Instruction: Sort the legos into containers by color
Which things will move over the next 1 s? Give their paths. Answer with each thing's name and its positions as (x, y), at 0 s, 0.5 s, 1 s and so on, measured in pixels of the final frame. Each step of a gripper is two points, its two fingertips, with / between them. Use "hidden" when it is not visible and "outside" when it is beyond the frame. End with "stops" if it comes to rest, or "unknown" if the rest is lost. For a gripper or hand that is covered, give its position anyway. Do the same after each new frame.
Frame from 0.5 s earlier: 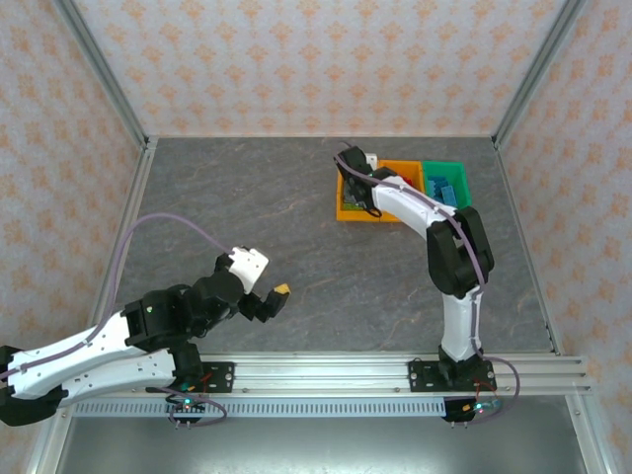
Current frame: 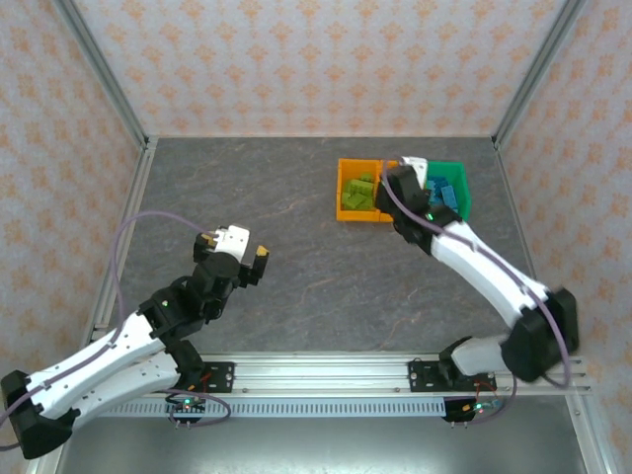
robot's left gripper: (218, 234)/(259, 247) (186, 233)/(224, 235) (194, 227)/(228, 227)
robot's right gripper: (387, 189)/(414, 193) (442, 223)/(474, 234) (435, 218)/(468, 228)

